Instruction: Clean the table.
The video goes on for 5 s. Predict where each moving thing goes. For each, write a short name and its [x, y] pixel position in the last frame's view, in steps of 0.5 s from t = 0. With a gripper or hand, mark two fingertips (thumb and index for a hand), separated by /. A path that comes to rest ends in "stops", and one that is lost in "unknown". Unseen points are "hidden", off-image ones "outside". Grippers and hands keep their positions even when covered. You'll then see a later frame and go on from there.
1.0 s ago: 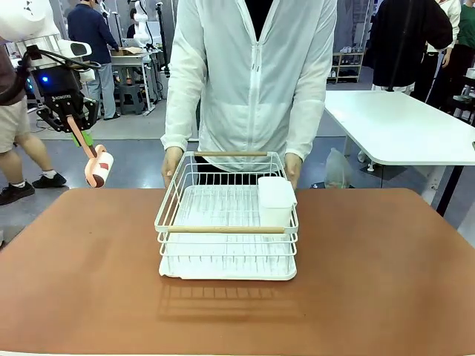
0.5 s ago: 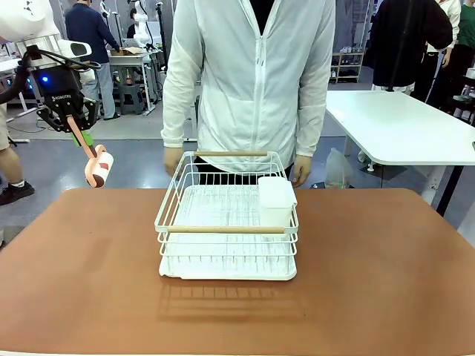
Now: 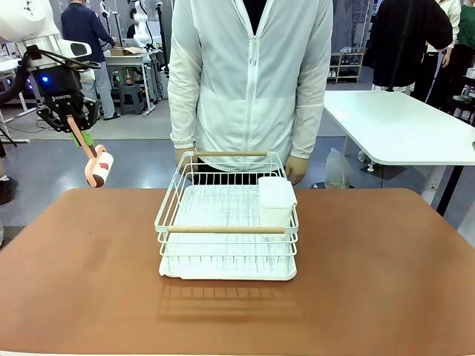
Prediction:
pink lint roller: [94, 158] [94, 158] [99, 158] [112, 158] [119, 165] [117, 178] [118, 186] [118, 200] [117, 207] [117, 211] [114, 223]
human hand on the left: [192, 169]/[190, 179] [182, 168]/[179, 178] [176, 168]/[173, 177] [178, 169]/[174, 178] stops
human hand on the right: [288, 177]/[289, 185] [281, 174]/[282, 182] [275, 172]/[276, 180] [270, 172]/[270, 180] [267, 171]/[268, 180] [269, 171]/[270, 180] stops
robot's left gripper: [89, 144]/[82, 146] [89, 144]/[82, 146] [92, 144]/[84, 146] [114, 145]/[107, 148] [116, 147]/[114, 151] [114, 166]/[112, 171] [114, 173]/[112, 178] [113, 187]/[111, 193] [114, 181]/[105, 201] [107, 183]/[94, 205] [98, 173]/[82, 194]

